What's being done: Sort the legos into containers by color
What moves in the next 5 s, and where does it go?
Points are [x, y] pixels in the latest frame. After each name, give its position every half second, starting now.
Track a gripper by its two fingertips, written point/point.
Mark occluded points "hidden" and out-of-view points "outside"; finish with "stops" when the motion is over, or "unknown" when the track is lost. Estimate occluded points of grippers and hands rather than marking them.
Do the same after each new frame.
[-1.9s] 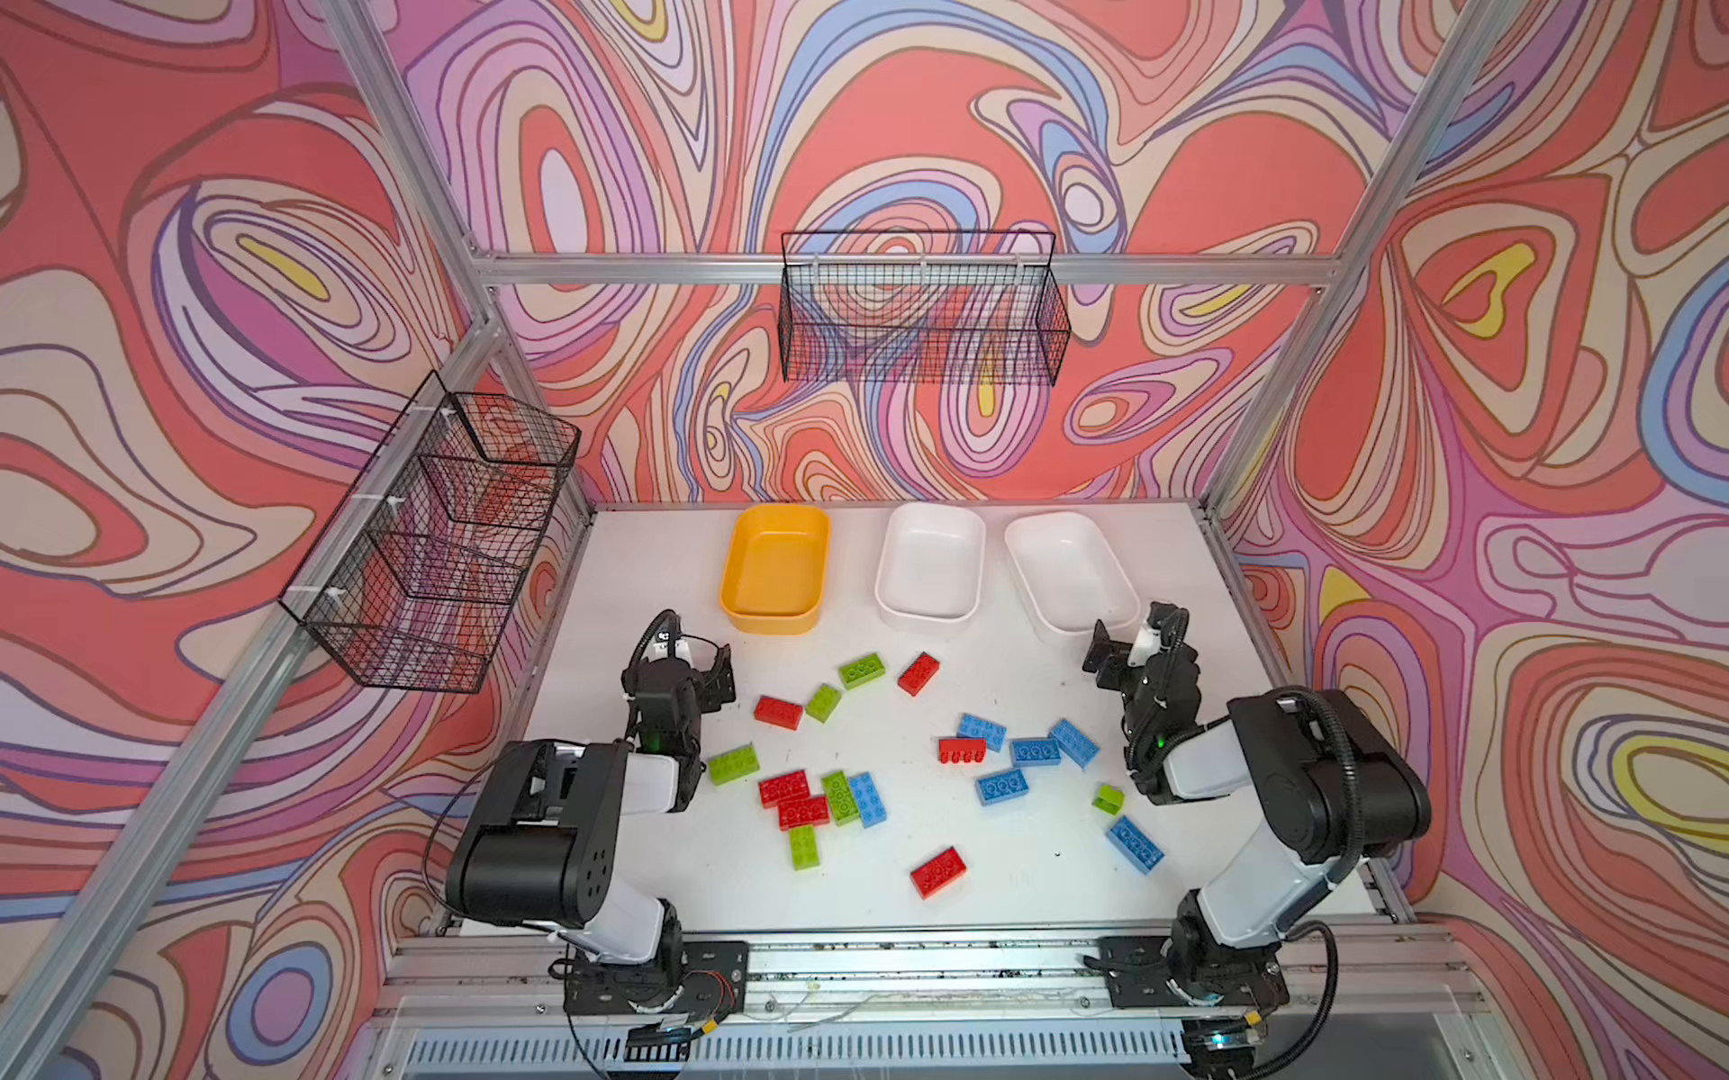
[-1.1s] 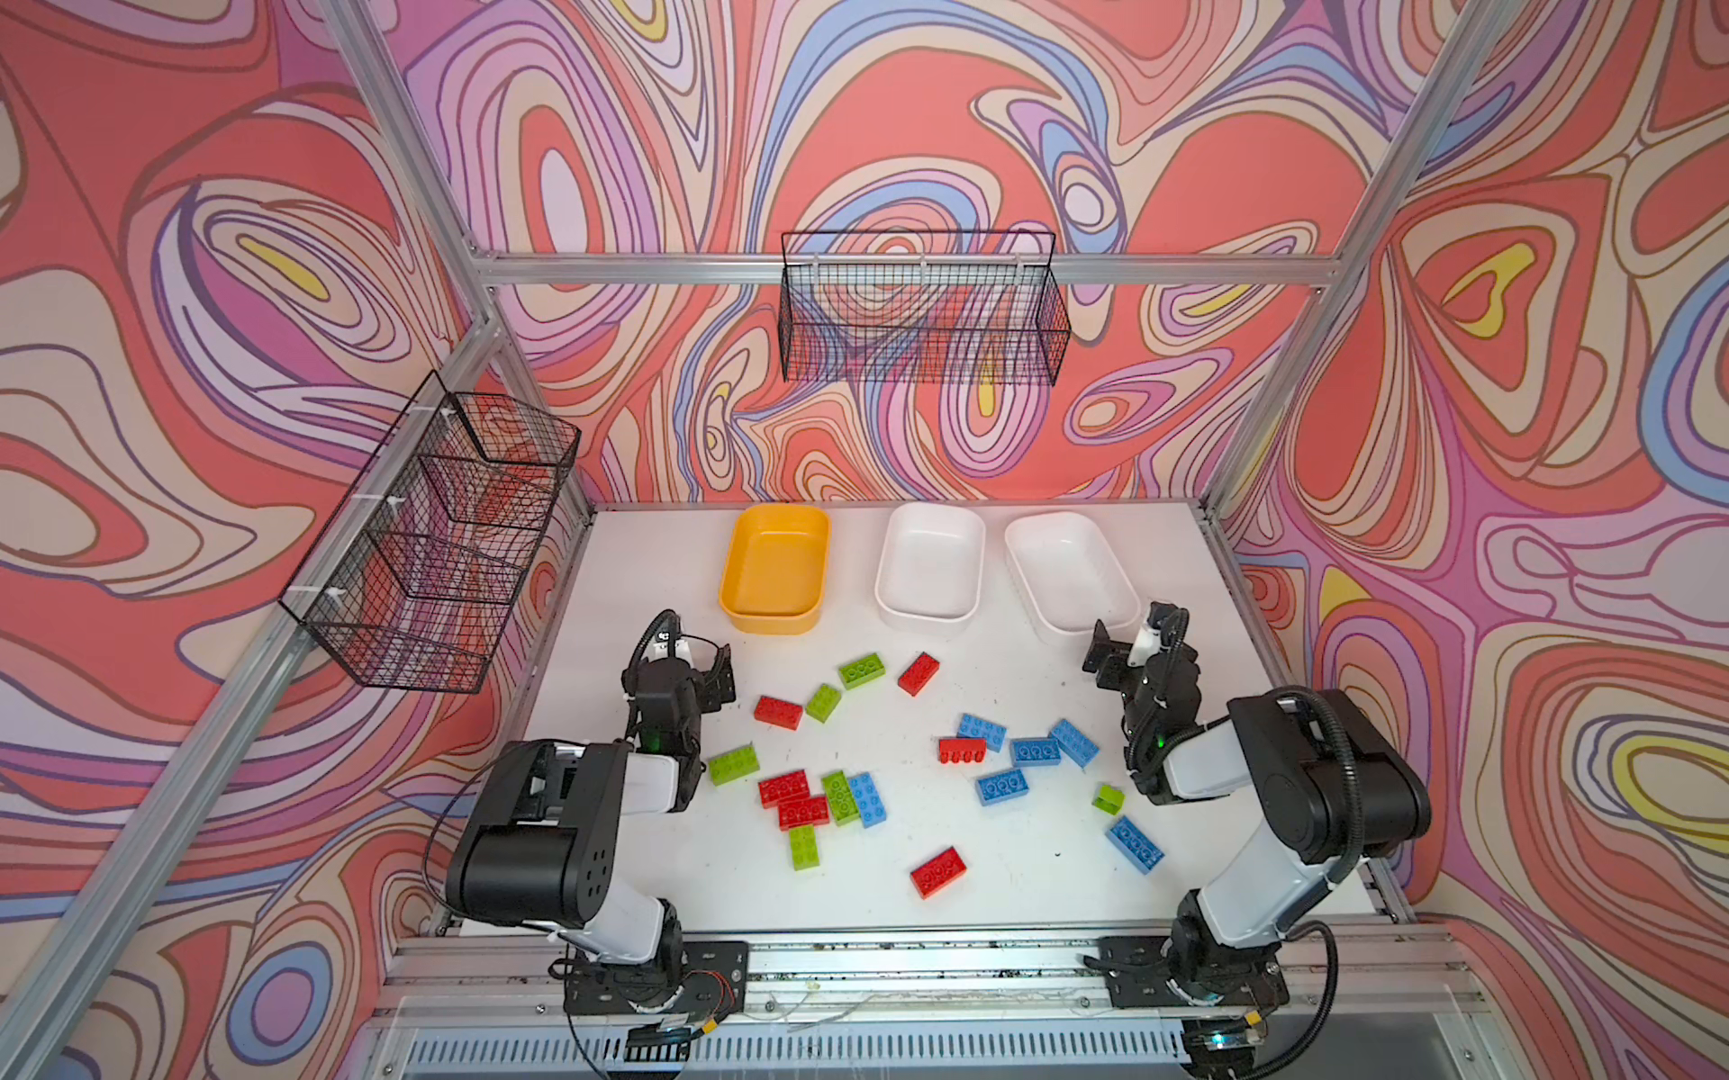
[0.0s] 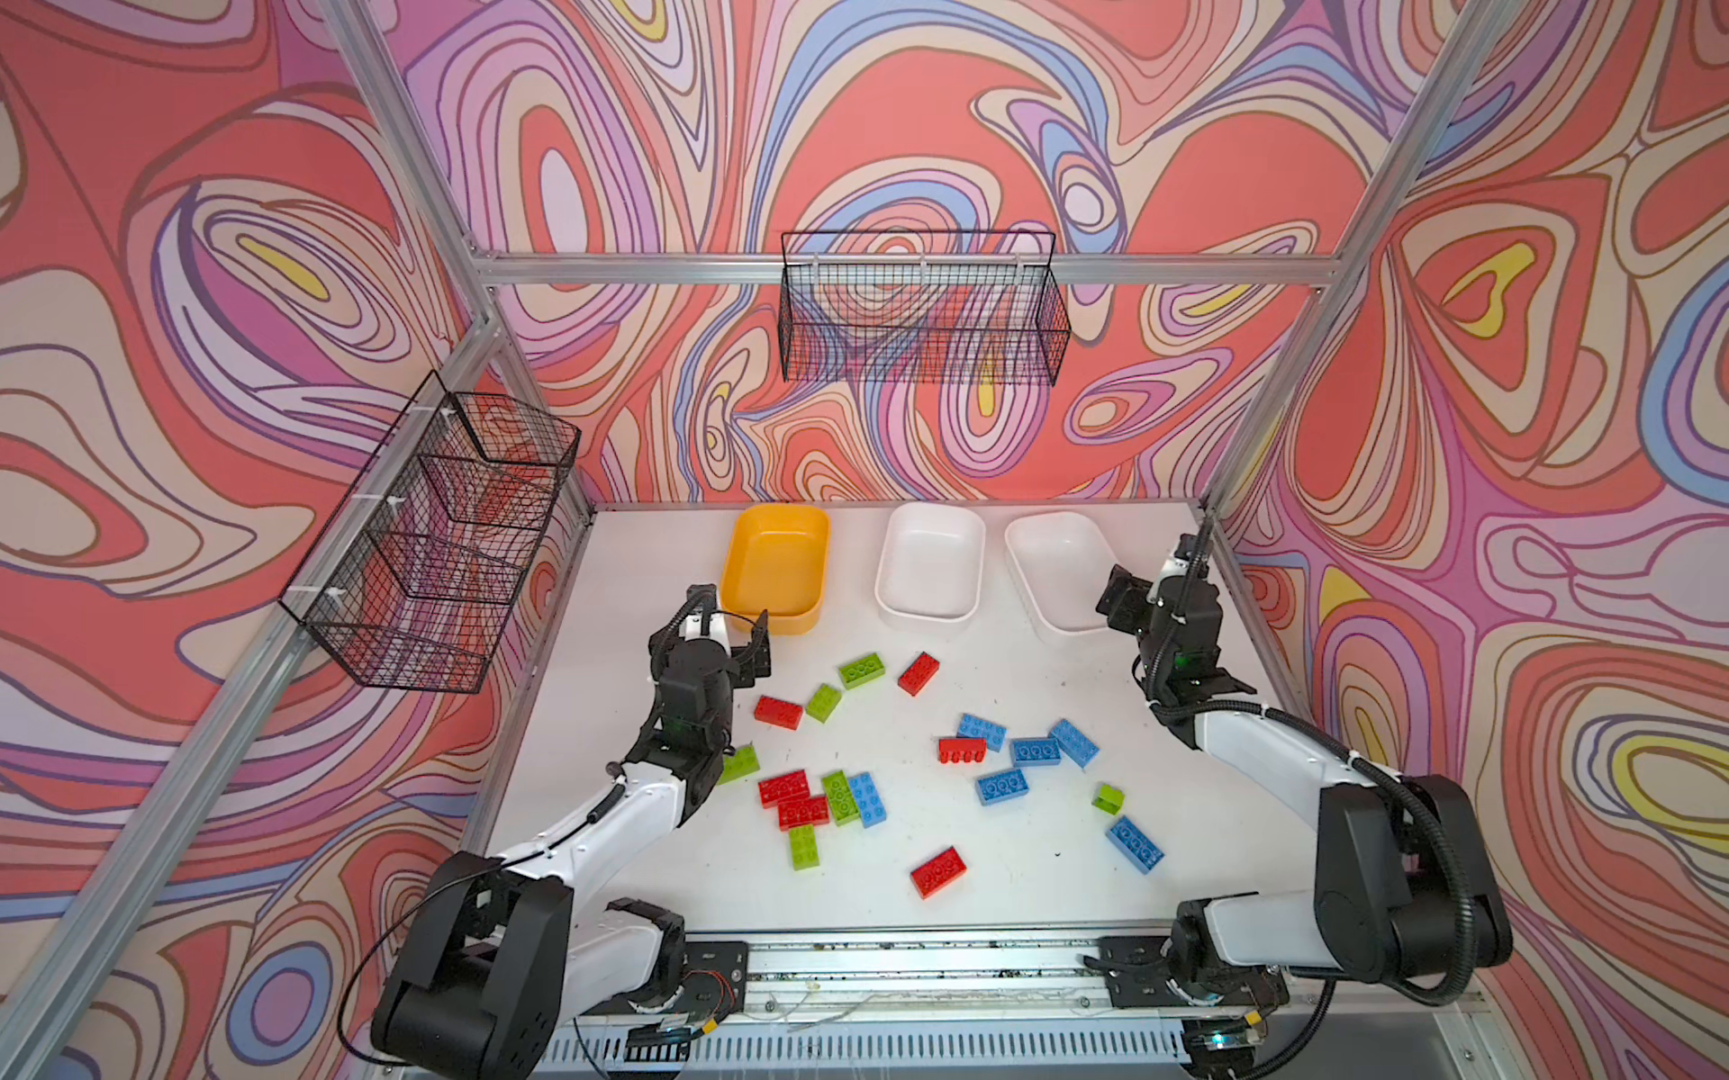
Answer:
robot's left gripper: [681, 620]/[753, 617] [810, 682]/[878, 708] [853, 696]/[919, 731] [845, 698]/[912, 734] [841, 704]/[908, 740] [841, 708]/[906, 744] [840, 710]/[906, 747] [844, 710]/[909, 746] [841, 713]/[907, 748] [832, 716]/[899, 751] [844, 694]/[911, 731]
robot's right gripper: [1113, 569]/[1168, 586] [1021, 634]/[1072, 639] [1052, 700]/[1100, 709] [1063, 726]/[1111, 739] [1052, 732]/[1101, 748] [1051, 732]/[1099, 749] [1060, 736]/[1101, 749] [1064, 741]/[1100, 751] [1066, 751]/[1091, 758] [1061, 721]/[1080, 725] [1047, 578]/[1064, 583]

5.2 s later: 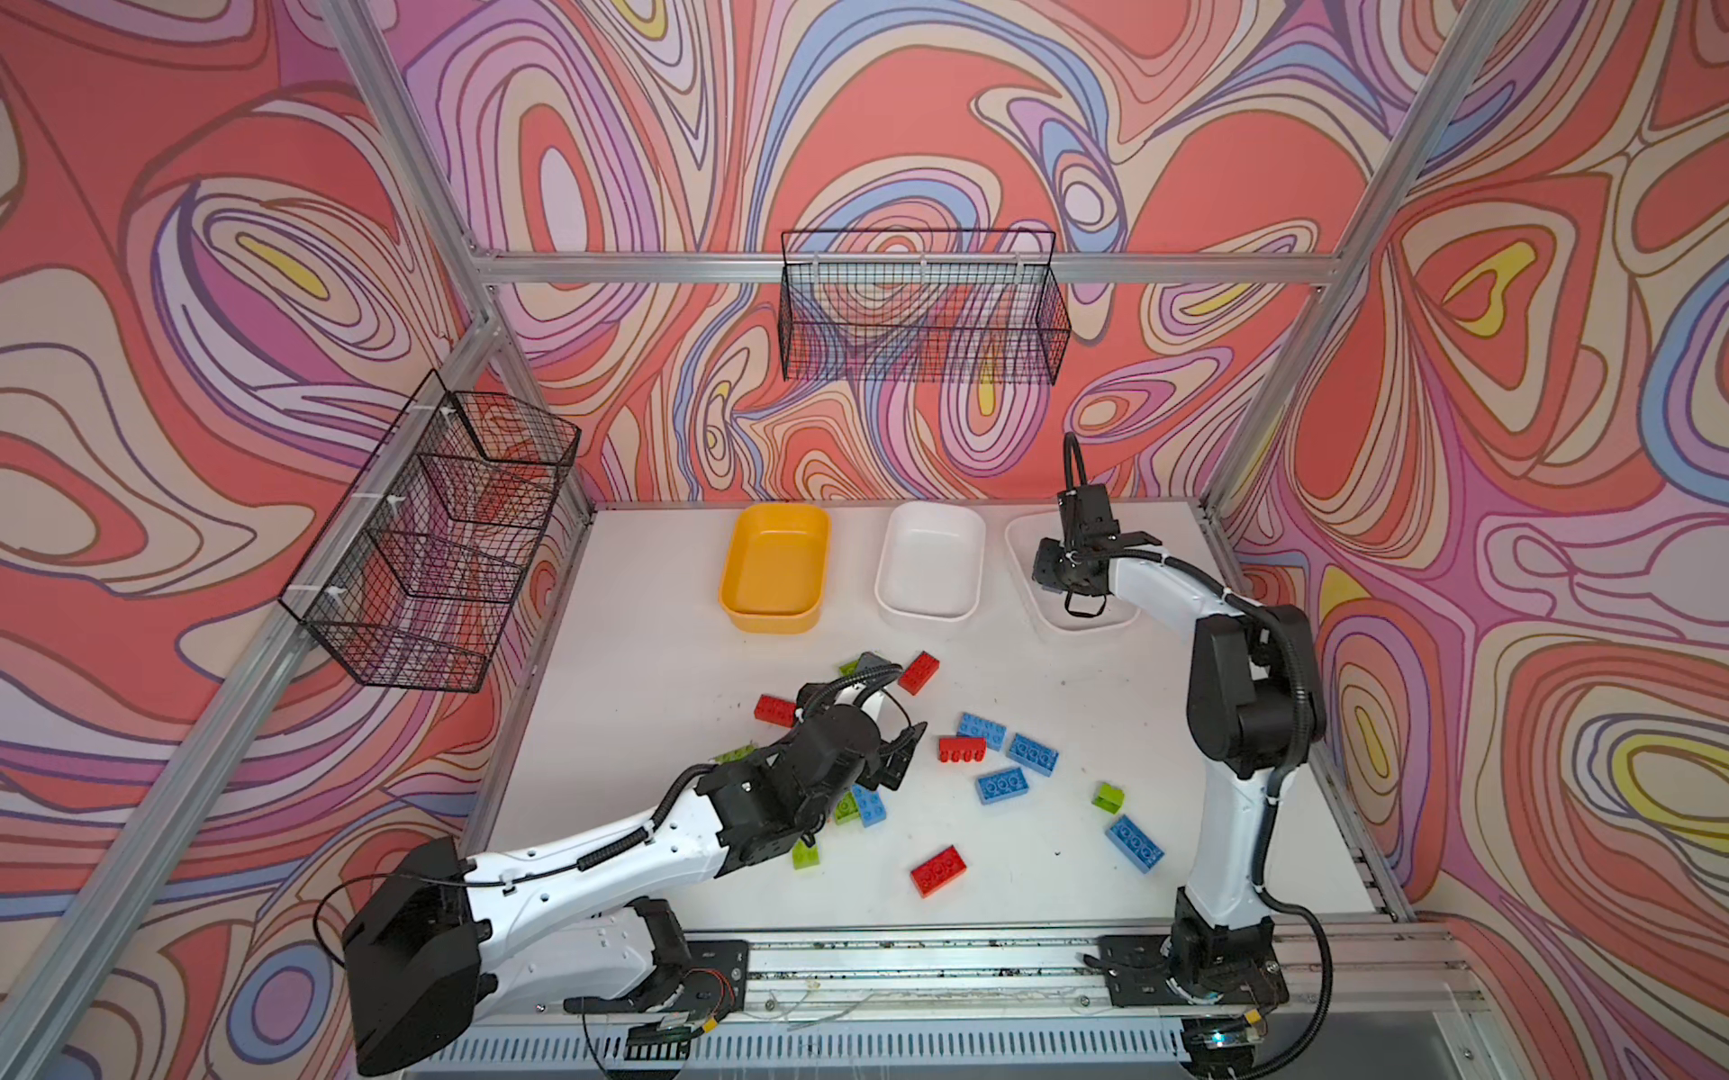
robot's left gripper: [842, 687]/[910, 723] [844, 666]/[915, 696] [823, 679]/[897, 704] [779, 732]/[848, 750] [778, 743]/[846, 759] [777, 747]/[845, 763] [781, 747]/[849, 764] [775, 747]/[843, 763] [775, 748]/[843, 764] [771, 746]/[839, 762] [806, 740]/[874, 767]
robot's right gripper: [1044, 569]/[1060, 573] [1033, 549]/[1057, 555] [1050, 569]/[1084, 578] [1026, 732]/[1064, 736] [1022, 753]/[1066, 760] [1010, 748]/[1053, 750] [1002, 756]/[1042, 757] [998, 749]/[1039, 746] [978, 769]/[1015, 759] [1001, 760]/[1016, 757] [1028, 659]/[1045, 659]

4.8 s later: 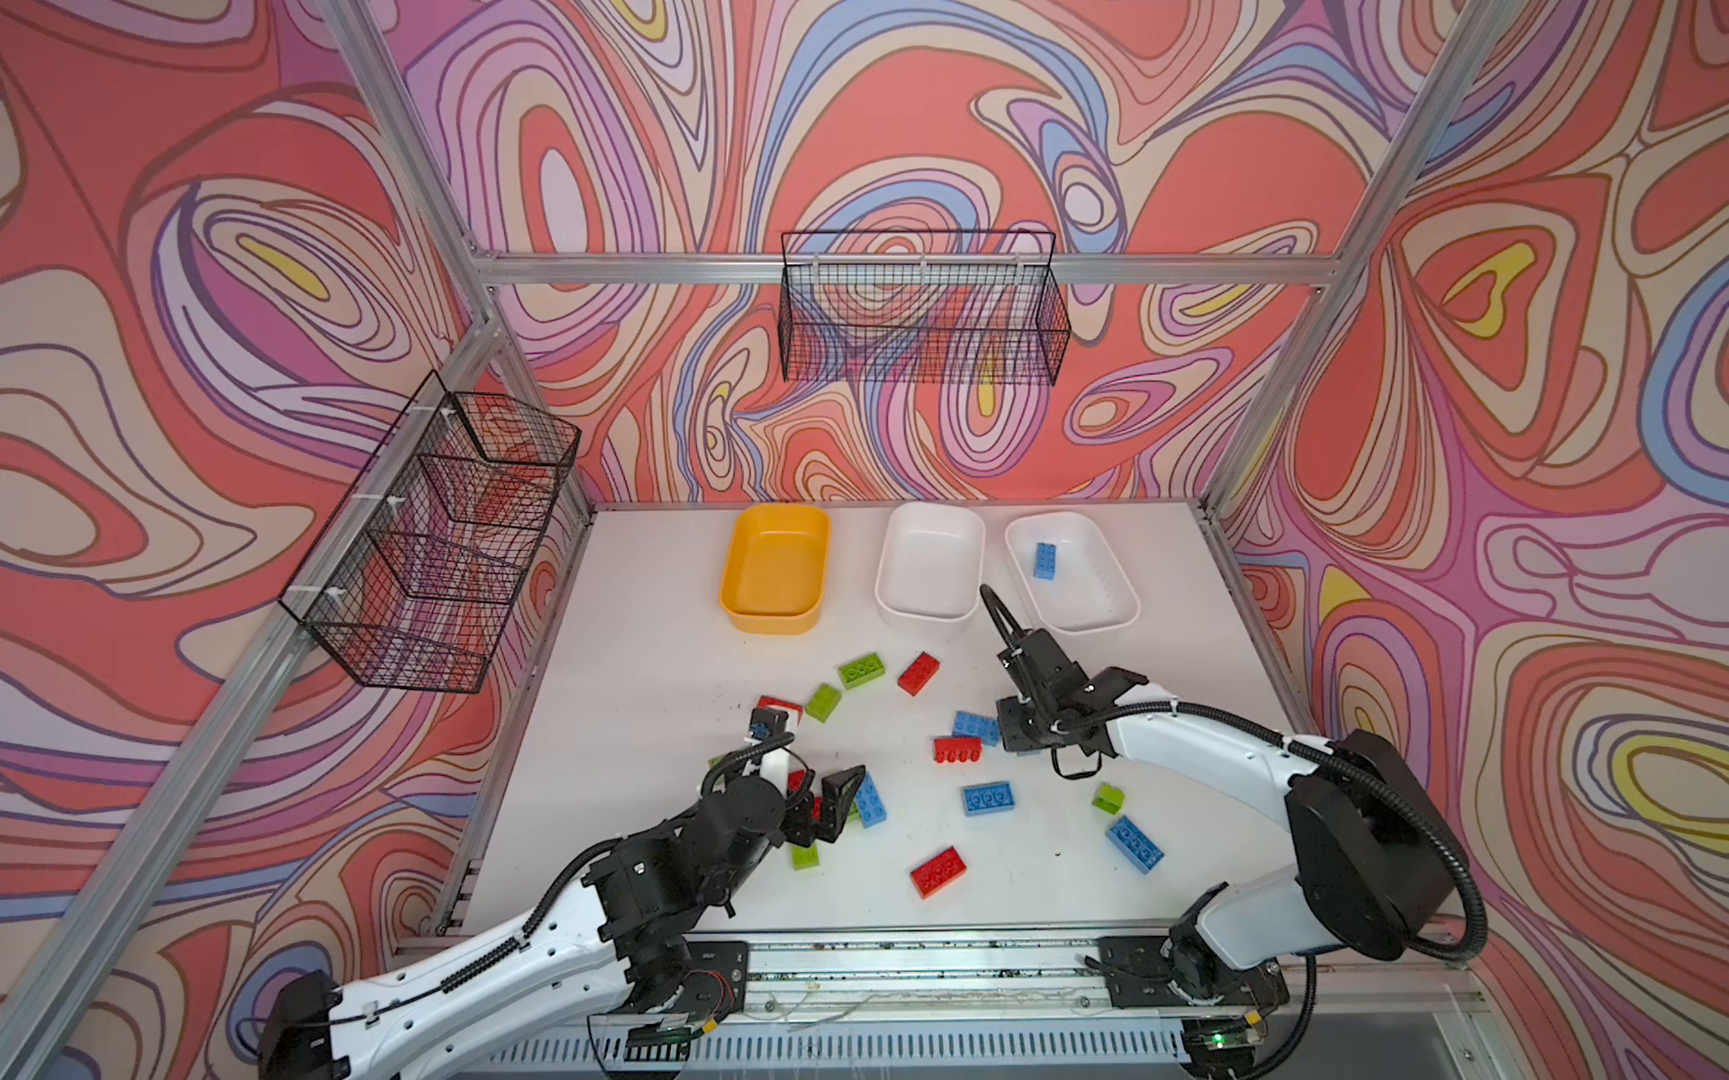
robot's left gripper: [781, 749]/[849, 769] [879, 679]/[944, 709] [870, 673]/[933, 695] [826, 684]/[892, 705] [795, 739]/[855, 760] [795, 756]/[853, 776] [790, 758]/[849, 777] [791, 760]/[850, 779] [804, 751]/[864, 767] [805, 741]/[867, 753] [815, 727]/[878, 739]
robot's right gripper: [1010, 725]/[1027, 723] [1040, 575]/[1056, 577] [1051, 549]/[1068, 552] [1047, 562]/[1089, 570] [994, 735]/[1054, 732] [961, 800]/[1022, 794] [959, 804]/[1008, 798] [966, 773]/[1006, 766] [1045, 595]/[1086, 600] [1042, 564]/[1076, 570] [1035, 555]/[1083, 565]

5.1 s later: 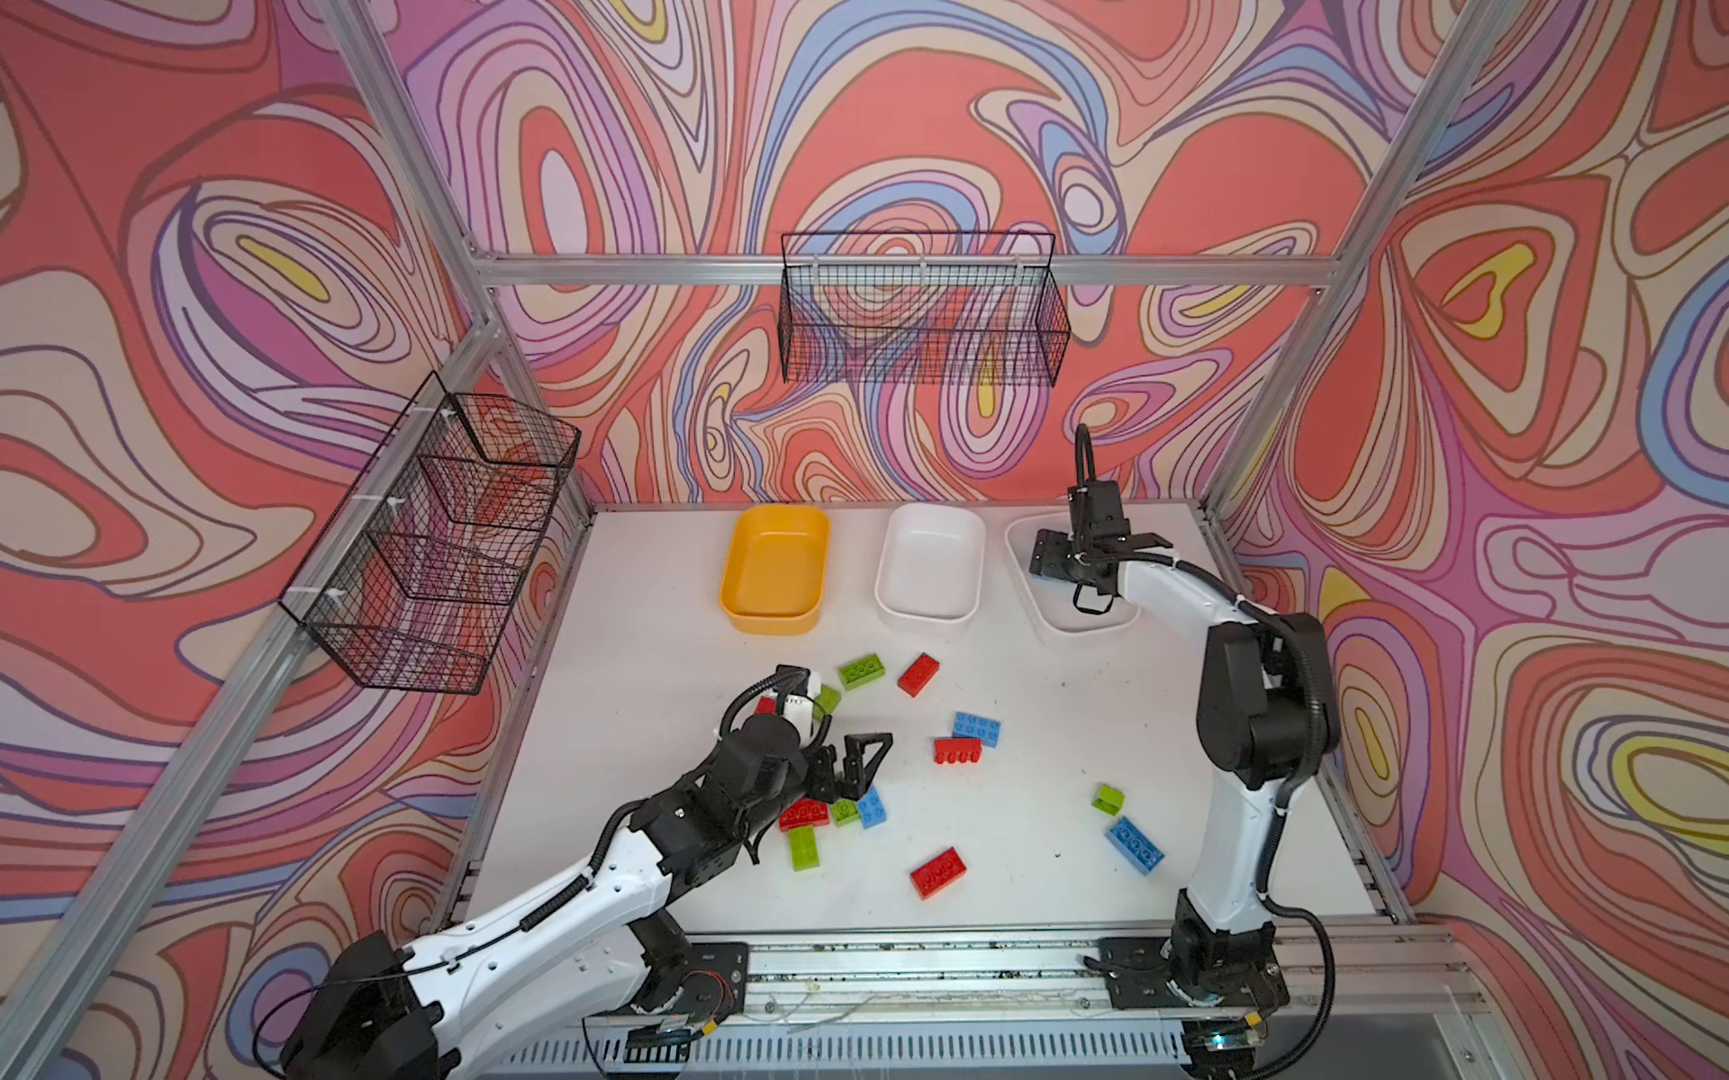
blue lego brick: [975, 729] hidden hidden hidden hidden hidden hidden hidden [1075, 597] stops
robot's left gripper: [814, 727]/[877, 738] [810, 755]/[867, 769] [791, 756]/[847, 772] [785, 762]/[843, 776] [784, 766]/[843, 780] [796, 754]/[857, 770] [830, 733]/[891, 750] [833, 731]/[893, 749] [828, 745]/[884, 764] [818, 755]/[872, 774] [814, 764]/[869, 781]
robot's right gripper: [1037, 553]/[1086, 564] [941, 709]/[998, 707] [946, 713]/[1008, 719] [946, 723]/[1006, 730] [954, 719]/[990, 725] [991, 648]/[1029, 657] [1058, 575]/[1090, 590] [1060, 573]/[1103, 592] [1076, 636]/[1128, 659] [1080, 737]/[1134, 763] [1089, 790]/[1131, 812]

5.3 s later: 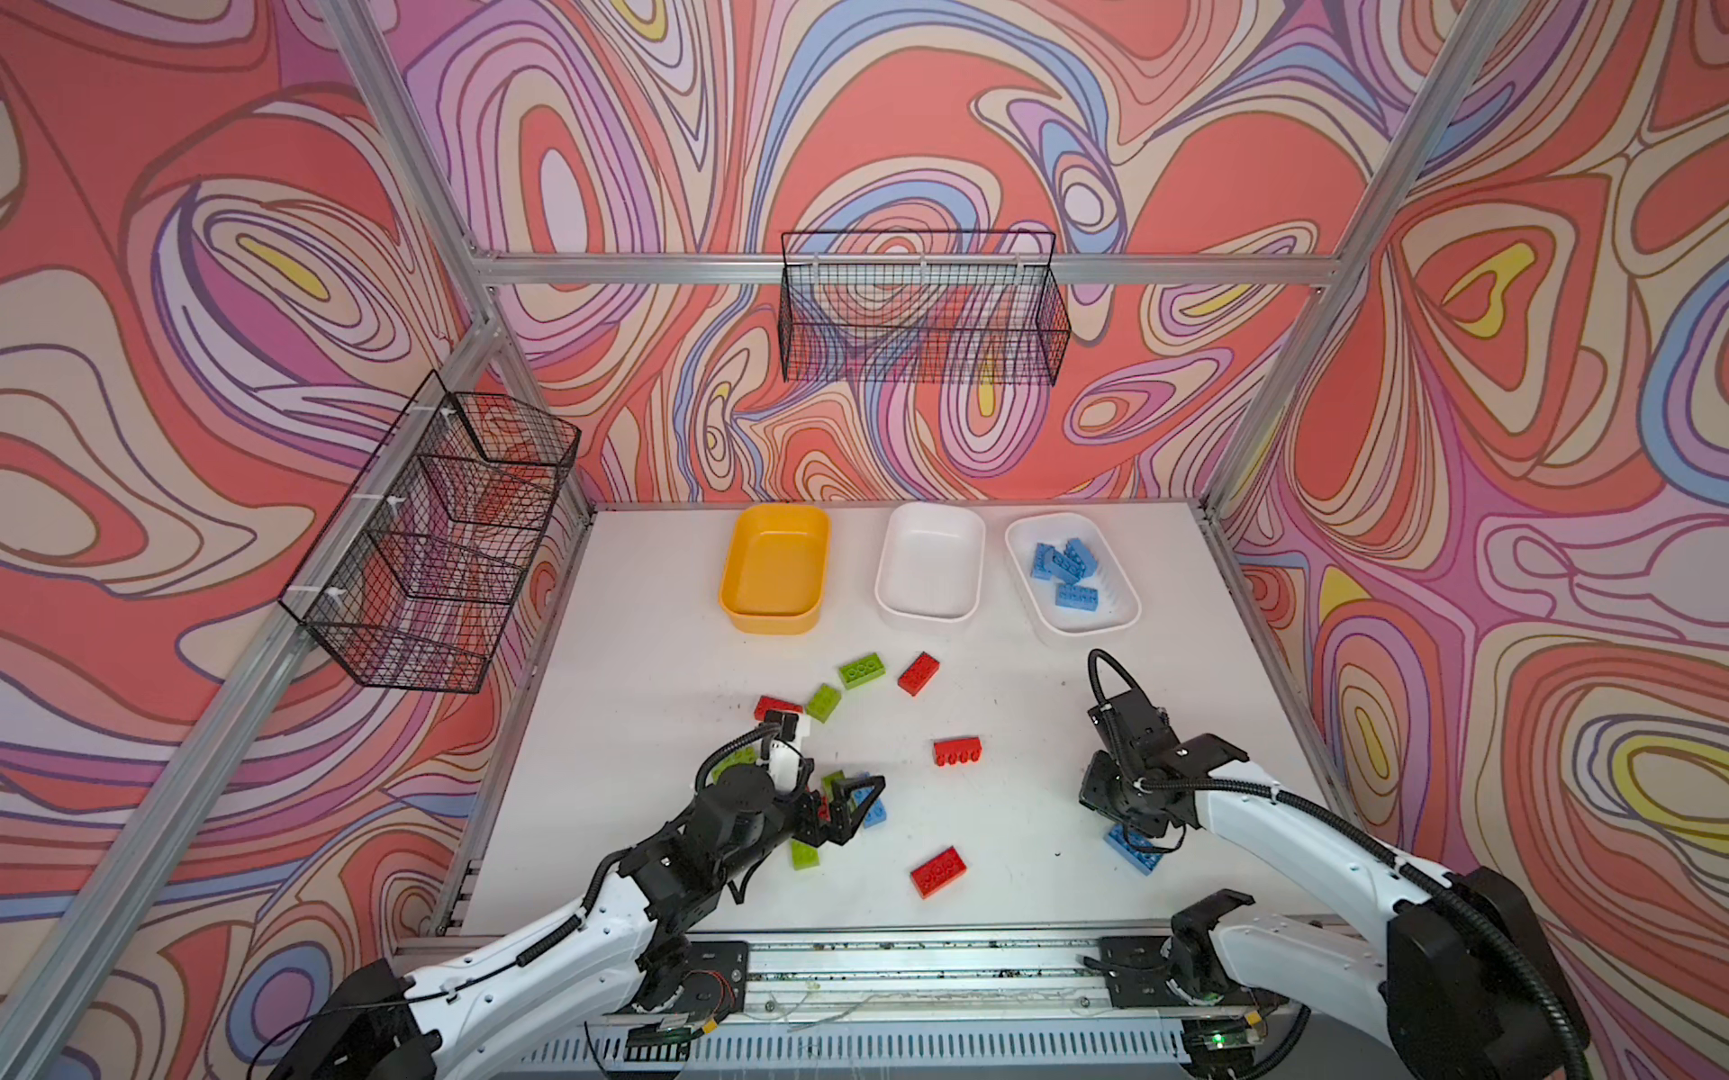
robot's left gripper: [815, 764]/[870, 781] [815, 764]/[870, 781] [811, 765]/[867, 782] [809, 755]/[867, 769] [807, 736]/[871, 748] [807, 715]/[874, 728] [801, 695]/[869, 715] [804, 664]/[863, 688] [822, 651]/[866, 680] [836, 652]/[867, 674] [845, 668]/[859, 678]
robot's right gripper: [1089, 794]/[1118, 809] [1086, 790]/[1111, 802] [1074, 775]/[1093, 782] [1000, 652]/[1016, 657] [924, 545]/[938, 548] [898, 553]/[940, 557] [946, 575]/[997, 582] [986, 655]/[1037, 664] [991, 677]/[1042, 685] stops

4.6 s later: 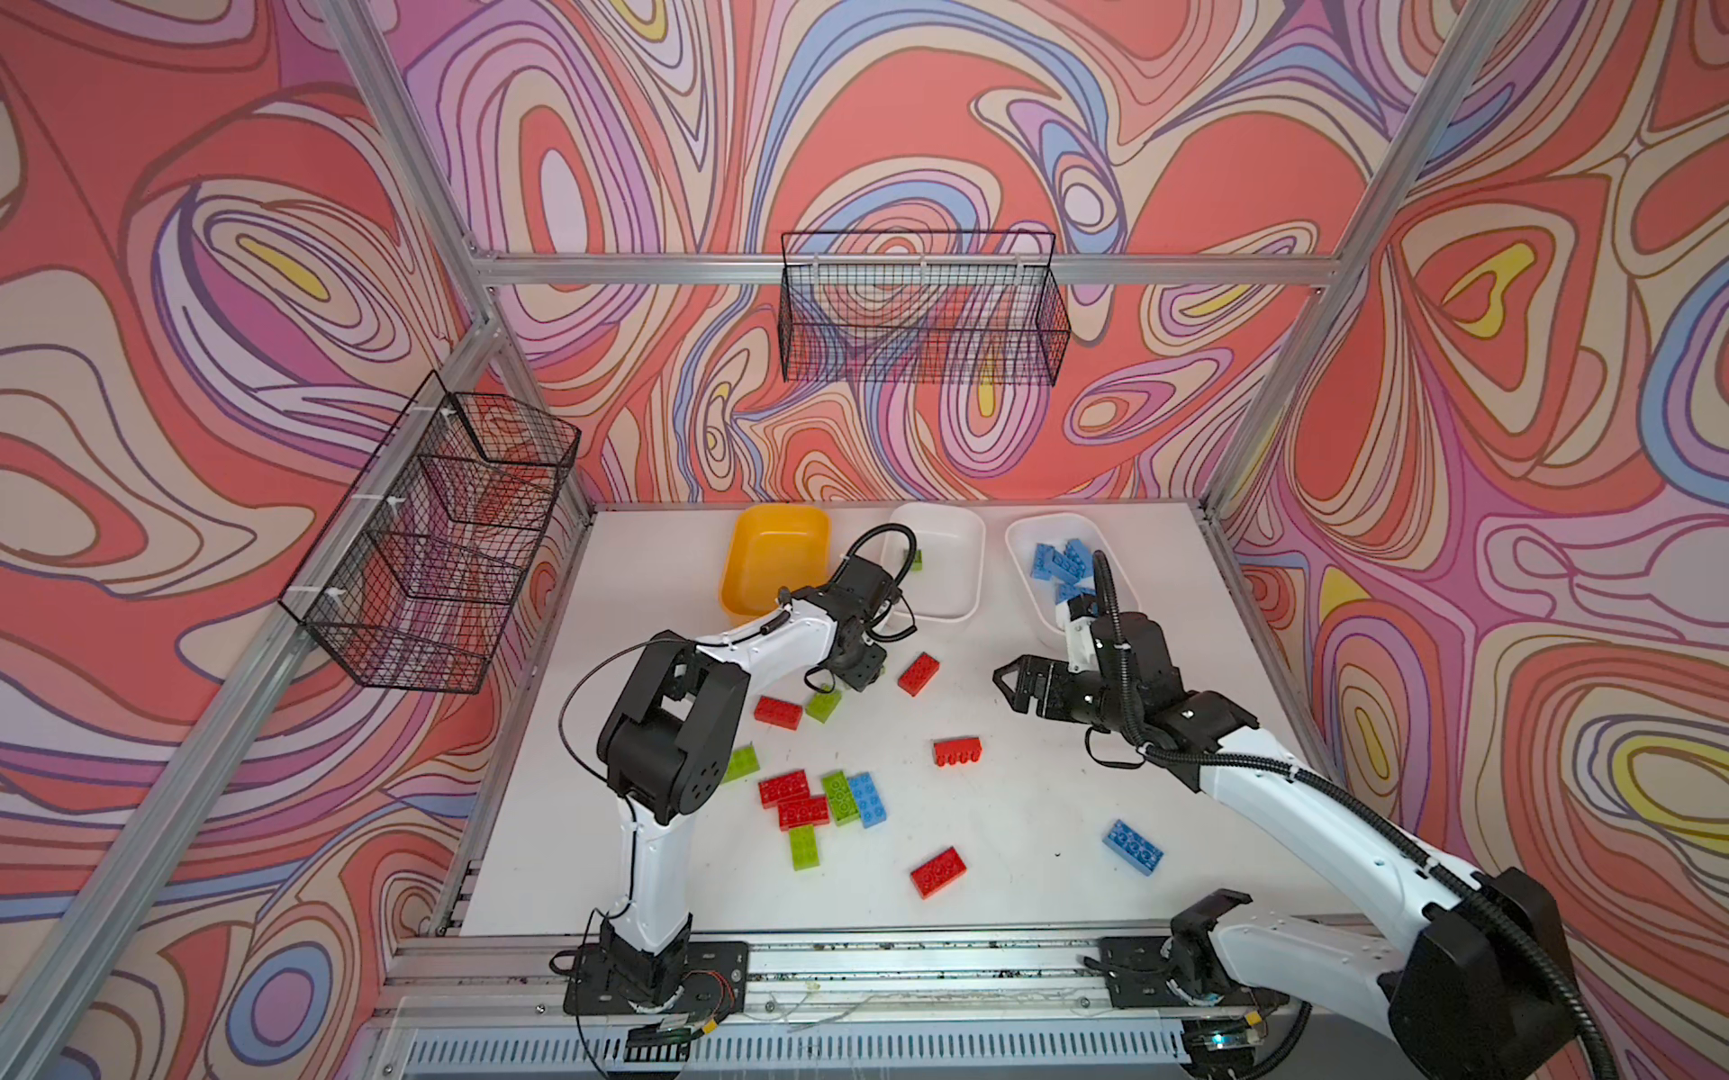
robot's left gripper: [839, 652]/[866, 672] [847, 671]/[857, 678] [849, 671]/[855, 675] [851, 637]/[858, 641] [903, 536]/[912, 539] [932, 544]/[947, 546] [916, 563]/[959, 565] [812, 646]/[863, 652] [777, 692]/[827, 701] [788, 692]/[834, 705] [802, 691]/[838, 705]
robot's right gripper: [995, 676]/[1047, 684] [999, 676]/[1051, 684] [1007, 676]/[1059, 684] [1027, 673]/[1081, 681] [1036, 672]/[1091, 684] [1032, 673]/[1088, 686] [1031, 671]/[1088, 684] [1020, 676]/[1073, 686] stops

